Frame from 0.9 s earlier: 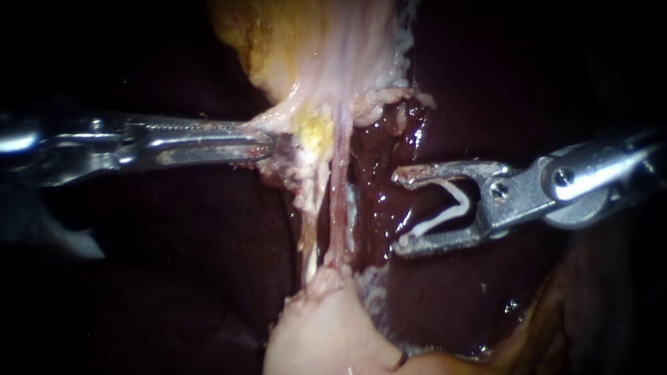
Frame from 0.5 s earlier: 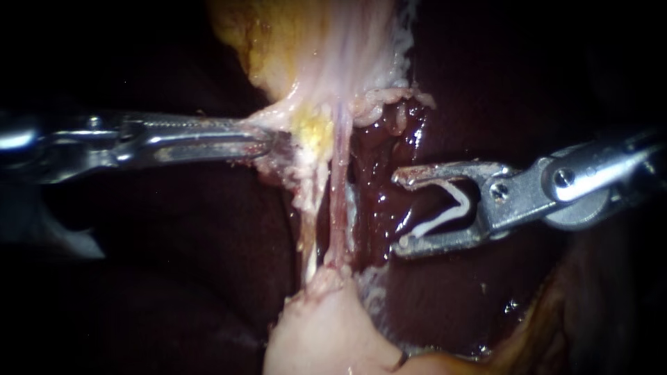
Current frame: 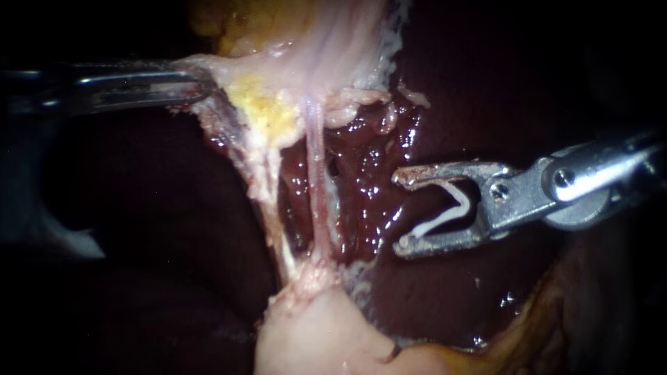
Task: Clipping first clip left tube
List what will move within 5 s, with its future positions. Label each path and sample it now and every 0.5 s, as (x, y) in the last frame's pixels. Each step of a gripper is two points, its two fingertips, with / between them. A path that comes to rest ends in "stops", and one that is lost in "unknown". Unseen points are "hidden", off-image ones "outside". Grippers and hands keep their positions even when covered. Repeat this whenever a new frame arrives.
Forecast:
white surgical clip: (443, 207) (422, 215) (374, 224) (331, 236) (324, 240) (318, 233) (296, 247) (274, 260) (265, 266) (263, 280) (257, 304)
whitish tube (cystic duct): (272, 216) (264, 217) (266, 217) (267, 218) (267, 218) (266, 219) (263, 219) (260, 220) (258, 221) (258, 227) (254, 238)
pink tube (cystic artery): (317, 180) (310, 181) (312, 182) (314, 182) (316, 182) (314, 182) (313, 183) (312, 183) (312, 184) (311, 187) (308, 193)
right gripper: (395, 177)/(396, 249) (373, 182)/(373, 256) (327, 195)/(324, 264) (287, 210)/(281, 277) (285, 218)/(280, 277) (279, 210)/(275, 270) (257, 226)/(254, 284) (235, 242)/(233, 297) (226, 249)/(224, 304) (224, 263)/(224, 319) (216, 289)/(217, 341)

